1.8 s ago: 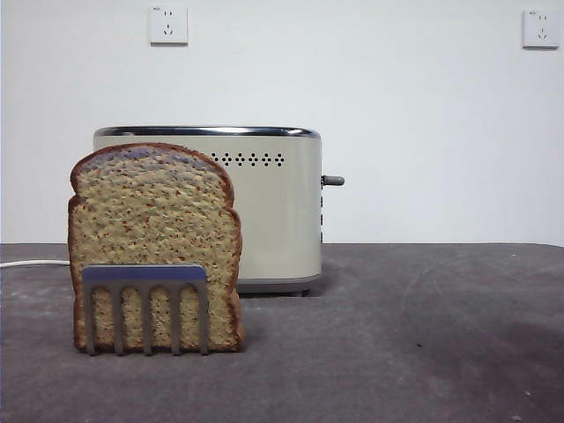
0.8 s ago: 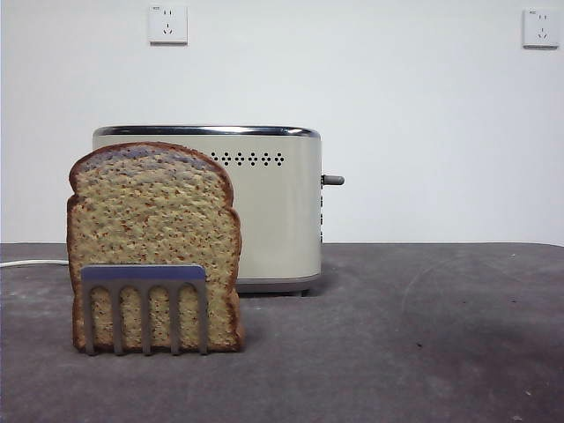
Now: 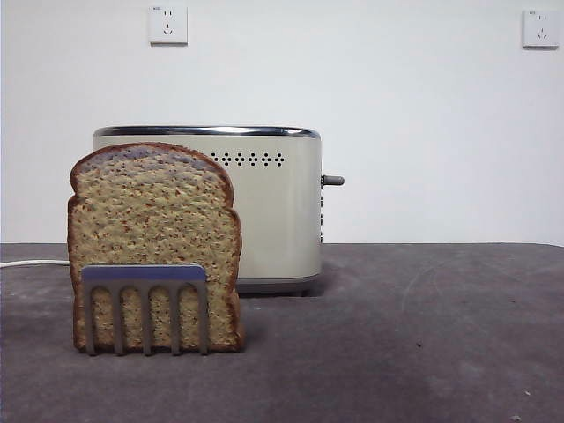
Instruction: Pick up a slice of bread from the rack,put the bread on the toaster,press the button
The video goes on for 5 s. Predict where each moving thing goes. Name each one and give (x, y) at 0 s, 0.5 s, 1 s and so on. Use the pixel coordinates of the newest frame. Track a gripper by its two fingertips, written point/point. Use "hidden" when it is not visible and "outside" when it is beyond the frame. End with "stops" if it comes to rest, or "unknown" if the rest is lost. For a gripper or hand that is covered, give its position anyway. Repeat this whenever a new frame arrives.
slice of bread: (155, 248) (155, 248) (155, 248) (155, 248) (155, 248) (155, 248) (154, 248) (180, 152) (191, 44) (195, 43) (200, 95)
left gripper: outside outside outside outside outside (143, 123)/(154, 133) (159, 186)/(167, 179) (184, 87)/(188, 83) outside (201, 32)/(204, 31) (203, 62)/(206, 61)

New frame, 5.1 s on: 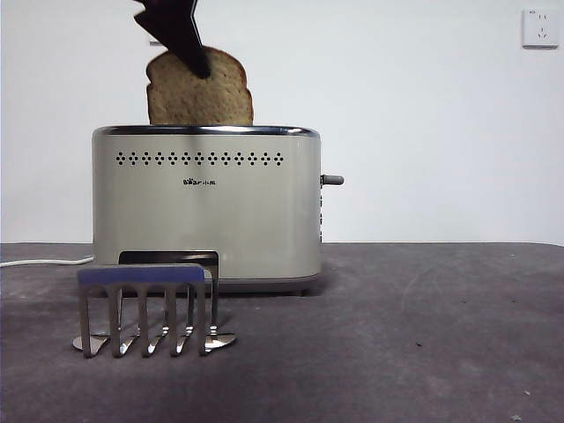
slice of bread: (201, 109) (206, 141) (206, 142) (205, 142) (205, 148) (204, 177) (204, 182) (204, 182) (203, 145) stops
gray toaster lever: (333, 181) (333, 181) (333, 181) (333, 181) (334, 186) (332, 218) (332, 223) (333, 222) (333, 183) stops
left gripper: (204, 77)/(207, 75) (218, 82)/(213, 80) (219, 21)/(195, 26) outside outside outside outside outside outside outside outside
right gripper: outside (455, 20)/(458, 26) (389, 67)/(392, 71) (344, 113)/(347, 115) (331, 173)/(334, 175) (324, 208)/(326, 210) (323, 212)/(325, 214) (325, 212)/(328, 213) (353, 59)/(356, 63) outside outside

